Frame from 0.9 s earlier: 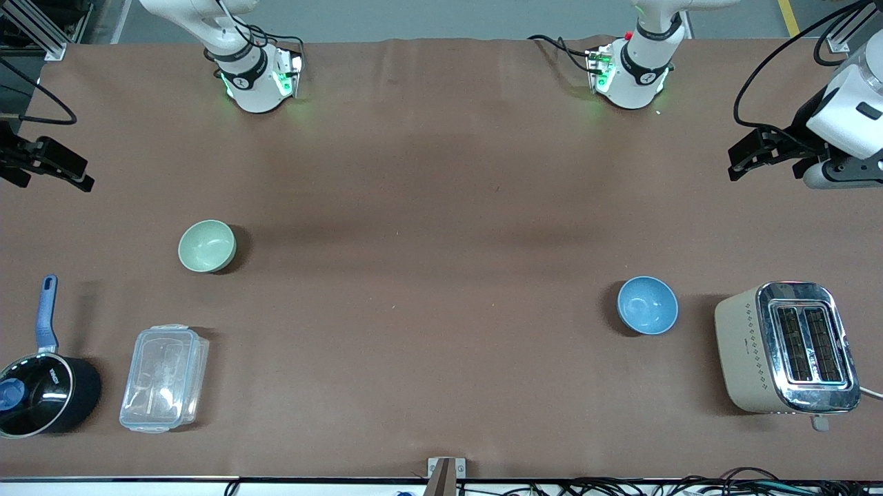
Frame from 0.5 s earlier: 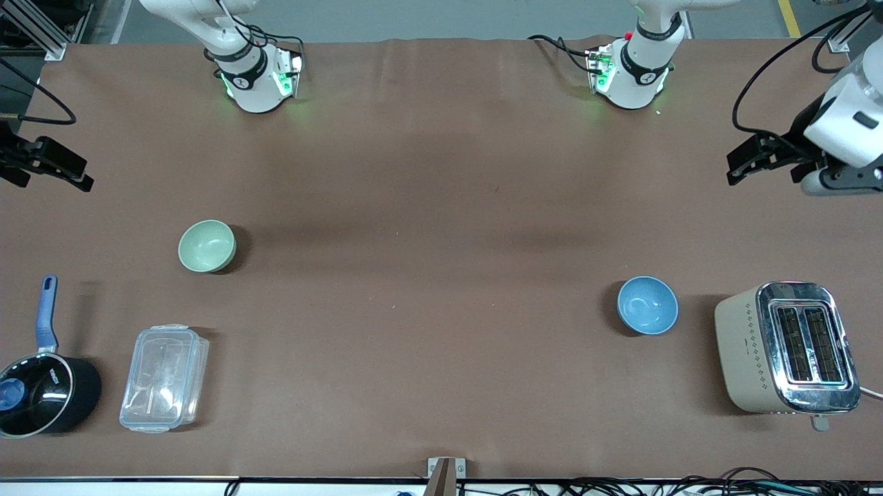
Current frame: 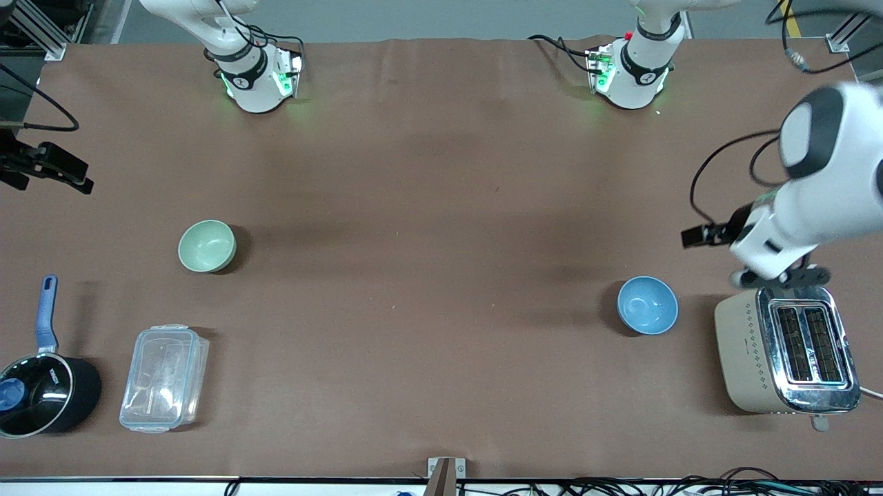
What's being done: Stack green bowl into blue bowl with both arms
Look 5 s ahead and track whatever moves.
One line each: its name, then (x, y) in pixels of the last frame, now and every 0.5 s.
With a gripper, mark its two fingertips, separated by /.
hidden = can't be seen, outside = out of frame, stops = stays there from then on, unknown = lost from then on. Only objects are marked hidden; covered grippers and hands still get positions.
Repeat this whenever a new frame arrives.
green bowl: (207, 247) (207, 247) (207, 247) (207, 247) (210, 243) (223, 243) (257, 246) (309, 248) (386, 246) (418, 241) (418, 249)
blue bowl: (647, 306) (647, 306) (647, 306) (644, 306) (598, 319) (503, 290) (450, 269) (416, 255) stops
robot's left gripper: (685, 246)/(732, 243) (644, 294)/(681, 287) (653, 303)/(687, 295) (656, 303)/(670, 300) (621, 307)/(623, 307) (509, 269)/(510, 268) (444, 248)/(446, 247) (428, 252)/(443, 245) (502, 301)/(538, 282) (623, 300)/(670, 290) (698, 264)/(753, 256)
robot's right gripper: (30, 186)/(90, 189) (67, 235)/(113, 231) (140, 244)/(178, 242) (169, 247)/(194, 245) (189, 246)/(193, 246) (183, 244)/(185, 244) (189, 244)/(191, 244) (284, 249)/(286, 249) (370, 245)/(372, 245) (390, 240)/(392, 240) (390, 248)/(391, 248)

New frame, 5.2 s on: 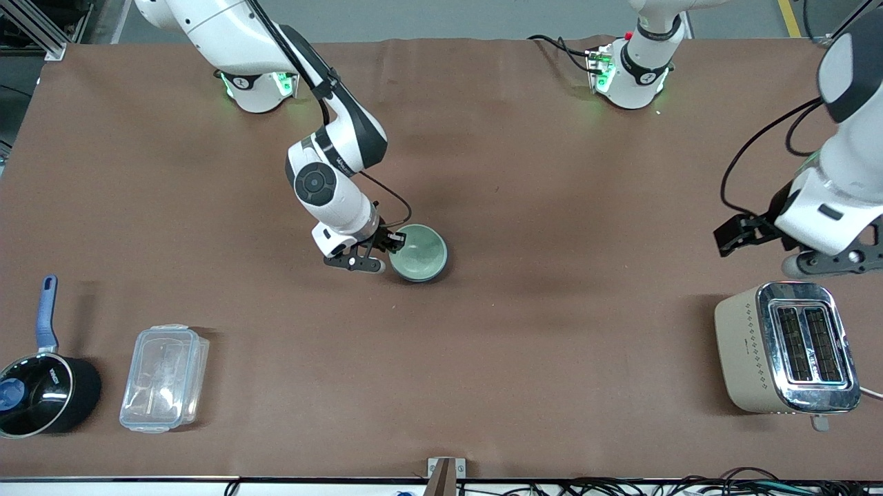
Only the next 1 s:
robot's left gripper: (724, 251)/(782, 245) (746, 204)/(807, 200) (764, 156)/(827, 153)
robot's right gripper: (385, 248)/(394, 249) (351, 250)/(387, 254) (192, 227)/(239, 237)

